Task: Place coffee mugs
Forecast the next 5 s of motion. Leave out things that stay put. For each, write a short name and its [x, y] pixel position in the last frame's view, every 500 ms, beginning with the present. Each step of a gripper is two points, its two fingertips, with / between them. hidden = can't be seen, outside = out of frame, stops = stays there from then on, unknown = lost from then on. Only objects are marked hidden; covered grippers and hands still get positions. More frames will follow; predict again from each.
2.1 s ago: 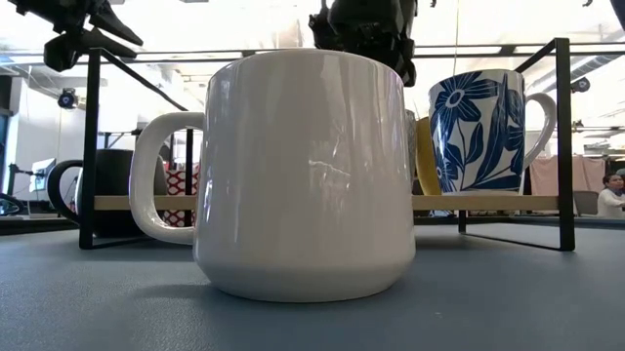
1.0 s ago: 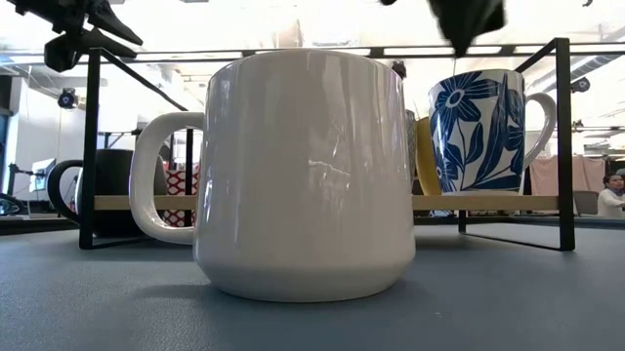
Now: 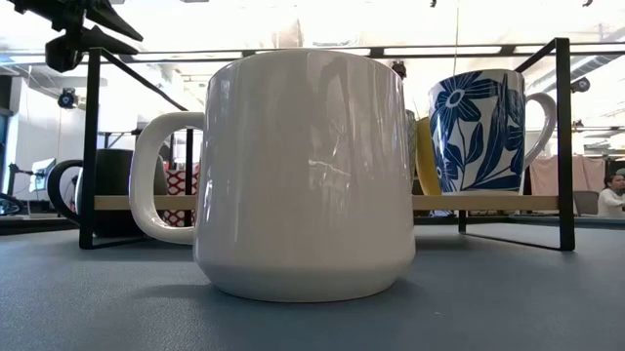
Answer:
red and white mug: hidden hidden hidden hidden hidden [524, 57] [413, 66] [371, 104] [370, 116] [367, 120] [364, 127]
robot's right gripper: outside outside outside outside outside outside [405, 4]/[405, 5] [364, 65]/[364, 65] [358, 76]/[358, 77] [355, 84]/[355, 85] [350, 91]/[352, 93]

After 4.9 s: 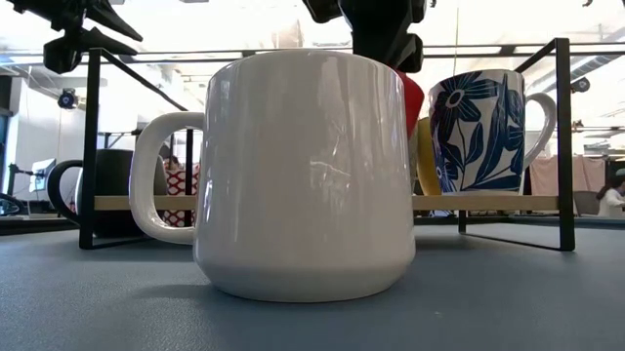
red and white mug: [364, 127] hidden hidden hidden [362, 128] [371, 130] [381, 133] stops
robot's left gripper: [138, 54]/[142, 43] [137, 55]/[141, 45] [135, 59]/[139, 49] [135, 59]/[139, 49] [132, 60]/[137, 50] [131, 61]/[135, 51] [129, 62]/[134, 53] [127, 59]/[131, 49] [128, 74]/[133, 63] [149, 116]/[154, 109] [171, 144]/[177, 141]
robot's right gripper: [351, 91]/[351, 92] [345, 87]/[348, 91] [314, 31]/[318, 38] [291, 89]/[298, 93] [314, 88]/[315, 88] [343, 95]/[343, 95] [349, 99]/[351, 100] [349, 72]/[358, 78] outside/[341, 10] outside/[378, 1] [399, 22]/[401, 26]

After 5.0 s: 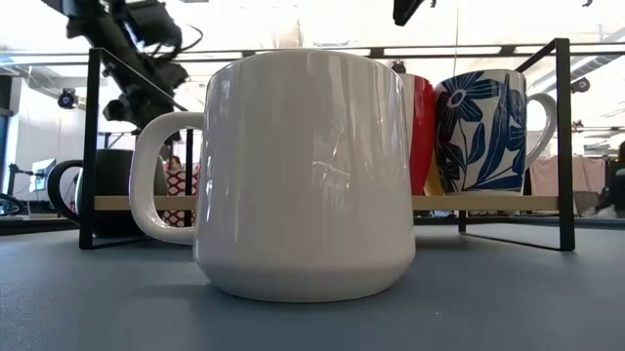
robot's left gripper: [171, 144]/[177, 141] [192, 161]/[198, 161] [198, 181]/[206, 181] [202, 188]/[203, 188] [227, 150]/[227, 150] [259, 97]/[259, 97] [287, 92]/[287, 92] [310, 97]/[310, 96] [314, 116]/[314, 116] [321, 121]/[322, 121] [333, 129]/[334, 129]
robot's right gripper: [399, 22]/[401, 26] [408, 55]/[410, 59] [450, 45]/[450, 50] [475, 65]/[474, 71] [497, 78]/[495, 83] [523, 110]/[520, 115] [524, 118]/[521, 123] [526, 124]/[524, 128] stops

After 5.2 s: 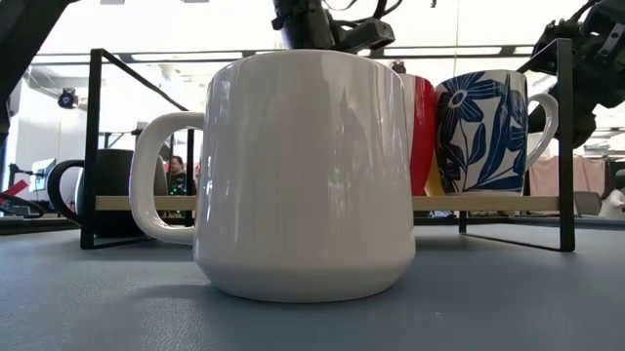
robot's left gripper: [333, 130]/[336, 130] [338, 124]/[342, 122] [322, 115]/[325, 113] [333, 103]/[337, 102] [268, 75]/[271, 74] [185, 59]/[187, 58] [99, 99]/[101, 99] [94, 111]/[98, 107] [110, 118]/[110, 113] [116, 137]/[124, 134] [99, 150]/[111, 149]

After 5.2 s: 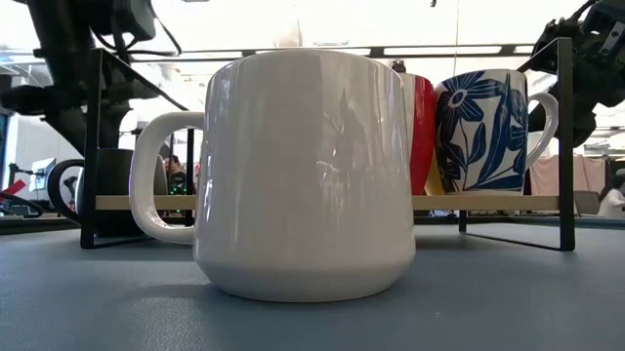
black mug: [111, 193] [125, 187] [138, 181] [150, 177] [160, 185] [170, 193] [176, 198] stops
robot's left gripper: [98, 162]/[111, 162] [106, 169]/[107, 169] [117, 164]/[118, 164] [132, 156]/[133, 156] [164, 162]/[165, 162] [168, 176]/[169, 177] [166, 167]/[177, 167] [145, 157]/[157, 156] [156, 170]/[168, 169] [166, 177]/[167, 177] [166, 175]/[166, 175]

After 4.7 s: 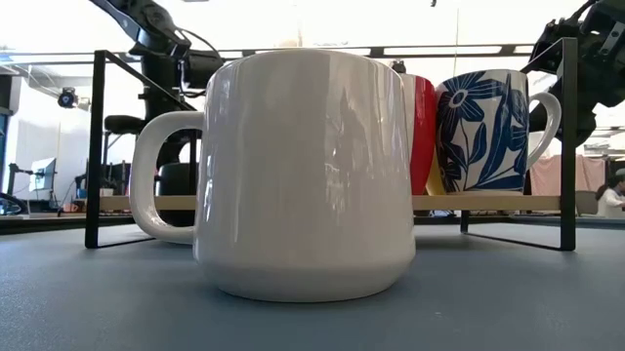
black mug: [178, 197] [176, 198] [176, 198] [176, 198] [176, 198] [176, 198] [176, 198] [176, 198] [194, 190] hidden hidden
robot's left gripper: [167, 176]/[168, 176] [168, 174]/[168, 174] [167, 174]/[170, 175] [156, 152]/[163, 154] [150, 153]/[160, 154] [158, 160]/[168, 159] [149, 163]/[159, 163] [148, 184]/[157, 184] [175, 175]/[175, 176] [215, 154]/[215, 154] [221, 144]/[221, 144]

